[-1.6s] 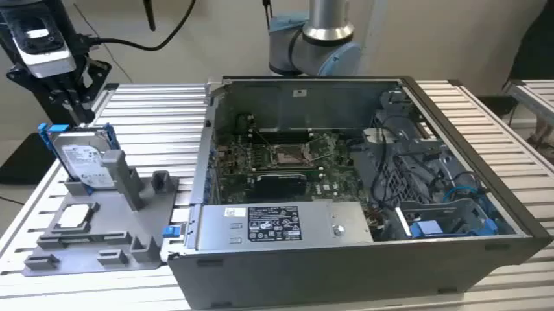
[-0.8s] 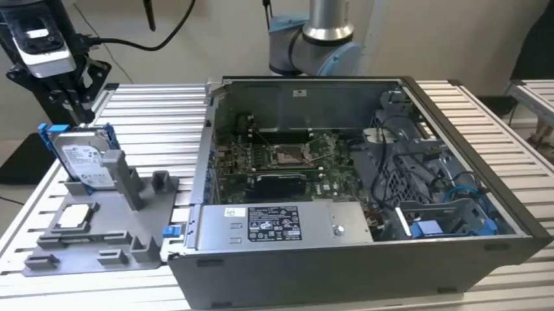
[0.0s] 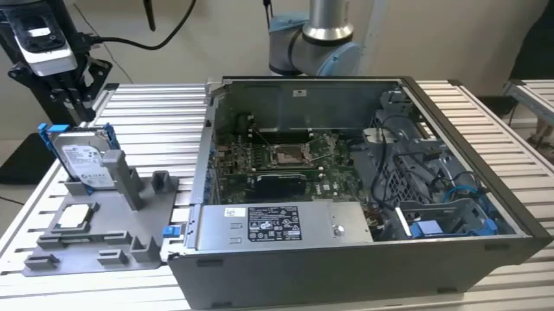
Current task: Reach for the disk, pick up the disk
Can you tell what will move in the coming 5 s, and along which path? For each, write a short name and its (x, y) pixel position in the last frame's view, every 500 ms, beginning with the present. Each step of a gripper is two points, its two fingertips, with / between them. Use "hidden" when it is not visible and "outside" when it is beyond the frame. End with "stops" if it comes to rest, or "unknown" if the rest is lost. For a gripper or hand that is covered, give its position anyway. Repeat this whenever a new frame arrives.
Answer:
gripper: (101, 128)/(101, 128) (102, 123)/(102, 123) (96, 120)/(96, 120) (84, 120)/(84, 120) (71, 119)/(71, 119) (59, 119)/(59, 119) (54, 119)/(54, 119) (53, 122)/(53, 122) (52, 124)/(52, 124) (56, 125)/(56, 125) (58, 126)/(58, 126)

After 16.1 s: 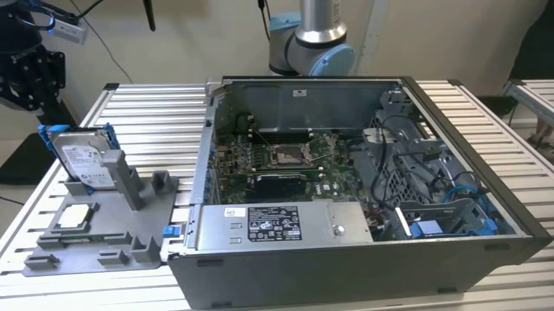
gripper: (72, 109)/(42, 142) (72, 109)/(43, 142) (70, 111)/(46, 144) (72, 115)/(50, 148) (73, 117)/(52, 150) (74, 117)/(53, 151) (75, 120)/(55, 154) (76, 123)/(58, 157) (79, 127)/(61, 161) (80, 131)/(63, 164) (81, 134)/(64, 168)

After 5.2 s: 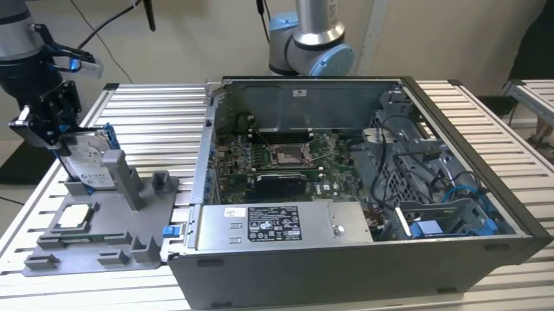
gripper: (81, 136)/(65, 170) (83, 139)/(68, 173) (84, 141)/(70, 175) (85, 142)/(71, 176) (86, 144)/(72, 178) (86, 145)/(72, 179) (86, 145)/(72, 179) (82, 166)/(82, 166) stops

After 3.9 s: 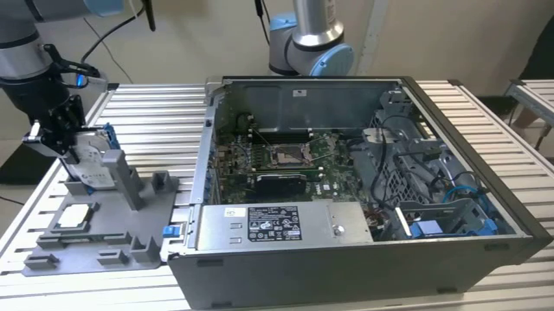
hard disk in blue caddy: (88, 158) (90, 157) (90, 156) (90, 155) (89, 154) (88, 152) (87, 150) (86, 147) (85, 145) (83, 142) (82, 140)
gripper: (82, 166)/(82, 166) (82, 166)/(82, 166) (82, 165)/(82, 165) (81, 165)/(81, 165) (81, 164)/(81, 164) (80, 162)/(80, 162) (79, 160)/(79, 160) (77, 157)/(77, 157) (75, 154)/(75, 154) (74, 151)/(74, 151) (72, 149)/(72, 149)

